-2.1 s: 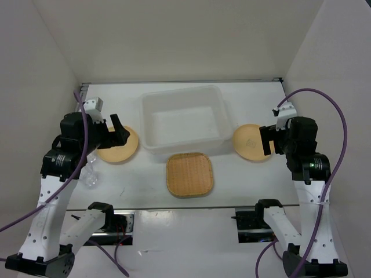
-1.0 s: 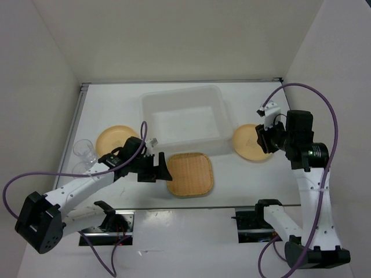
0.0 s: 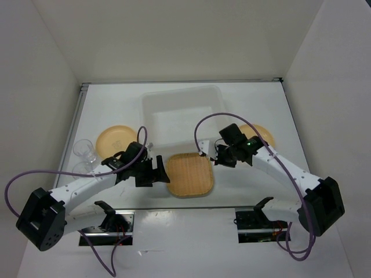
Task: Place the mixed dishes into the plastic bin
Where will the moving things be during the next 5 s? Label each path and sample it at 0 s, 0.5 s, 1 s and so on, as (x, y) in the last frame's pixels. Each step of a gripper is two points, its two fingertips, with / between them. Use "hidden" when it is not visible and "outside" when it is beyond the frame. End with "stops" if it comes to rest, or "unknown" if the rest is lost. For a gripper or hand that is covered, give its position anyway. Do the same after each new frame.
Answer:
robot's left gripper: (153, 185)/(169, 181) (152, 187)/(168, 183) (152, 186)/(168, 182) (156, 182)/(172, 178) (158, 180)/(173, 176) (158, 180)/(173, 176) (159, 178)/(174, 175) (159, 179)/(174, 175) (158, 181)/(173, 177) (158, 182)/(173, 177) (161, 182)/(175, 178)
robot's right gripper: (221, 162)/(221, 162) (209, 165)/(209, 165) (208, 173)/(208, 173) (207, 171)/(207, 171) (208, 167)/(208, 167) (212, 166)/(212, 166) (214, 168)/(214, 168) (211, 165)/(211, 165) (206, 166)/(206, 166) stops

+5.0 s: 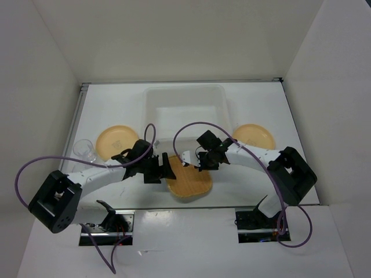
square woven bamboo tray: (188, 175) (191, 174) (187, 150) (193, 105) (196, 107) (207, 115) (207, 117) stops
robot's left gripper: (161, 182)/(175, 178) (175, 177)/(176, 177) (170, 157)/(171, 156) (176, 100)/(177, 99) (184, 104)/(185, 104) (194, 115)/(195, 114) (190, 117)/(199, 113) (185, 116)/(199, 112) (169, 92)/(186, 87) (154, 88)/(175, 85) (125, 120)/(147, 115)
robot's right gripper: (206, 167)/(206, 167) (212, 168)/(212, 168) (222, 139)/(222, 139) (243, 143)/(243, 143) (245, 141)/(245, 141) (246, 141)/(246, 141) (243, 143)/(248, 140) (237, 146)/(257, 134) (250, 127)/(272, 121) (254, 136)/(272, 134) (256, 141)/(274, 139)

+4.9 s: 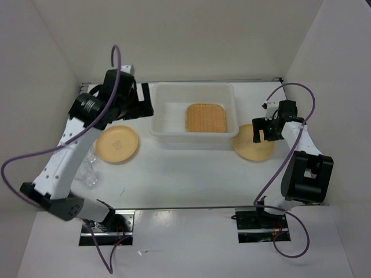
round tan plate: (253, 142) (253, 142) (253, 142) (250, 145) (269, 148) (263, 110) (216, 99) (207, 102) (205, 107) (205, 115) (206, 118)
robot's left gripper: (129, 112)/(152, 109) (127, 128)/(149, 123) (124, 138)/(145, 131) (124, 143)/(144, 134) (131, 138)/(151, 130) (131, 134)/(151, 127) (123, 141)/(142, 132) (119, 148)/(137, 138) (120, 150)/(138, 139) (121, 149)/(139, 139) (120, 154)/(137, 142)
robot's right gripper: (255, 141)/(272, 138) (267, 145)/(283, 146) (262, 148)/(276, 148) (265, 144)/(265, 144) (290, 151)/(290, 151) (285, 112)/(285, 112) (227, 91)/(227, 91) (215, 102)/(215, 102) (222, 98)/(222, 98) (219, 102)/(232, 96) (239, 80)/(258, 73)

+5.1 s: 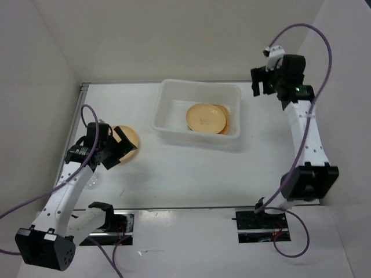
round tan plate: (117, 144) (117, 144) (117, 143) (125, 142) (137, 138) (128, 119) (142, 89) (193, 96) (205, 111) (206, 114) (208, 116)
robot's left gripper: (120, 160)/(135, 147) (118, 164)/(129, 148) (118, 165)/(127, 149) (122, 160)/(127, 151) (127, 153)/(127, 153) (116, 139)/(116, 139) (123, 91)/(123, 91) (178, 107)/(178, 107) (186, 111)/(187, 111) (184, 116)/(191, 115) (175, 106)/(190, 104)
robot's right gripper: (251, 88)/(270, 82) (242, 139)/(259, 137) (241, 136)/(258, 134) (241, 136)/(258, 134) (242, 136)/(259, 134) (243, 136)/(260, 134) (247, 140)/(265, 137) (263, 137)/(284, 137) stops

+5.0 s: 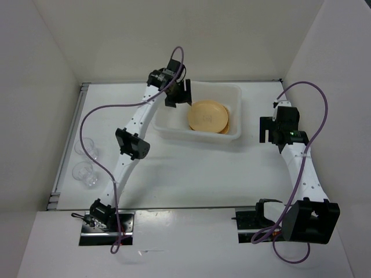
clear plastic cup: (86, 150) (86, 150) (86, 150) (87, 150) (91, 147) (89, 126) (122, 81) (163, 92) (170, 101) (174, 103) (174, 103)
robot's left gripper: (175, 106)/(190, 104) (80, 99)/(96, 87) (86, 141)/(99, 131) (91, 144)/(102, 135) (99, 143)/(102, 141) (97, 127)/(97, 127) (129, 63)/(129, 63) (178, 94)/(178, 94) (177, 101)/(177, 101) (178, 100)/(181, 100) (168, 80)/(181, 79)

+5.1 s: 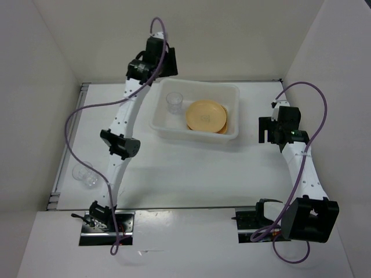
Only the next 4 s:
clear plastic cup: (85, 174) (85, 174) (85, 174) (86, 175) (84, 153) (114, 110) (163, 98) (170, 112) (171, 117)
robot's left gripper: (163, 72)/(176, 70) (112, 131)/(131, 124) (85, 164)/(99, 148) (85, 169)/(97, 153) (93, 160)/(93, 160) (112, 75)/(112, 74) (179, 106)/(179, 106) (177, 114)/(178, 114) (174, 116)/(182, 117)
robot's right gripper: (263, 137)/(283, 137) (258, 139)/(277, 137) stops

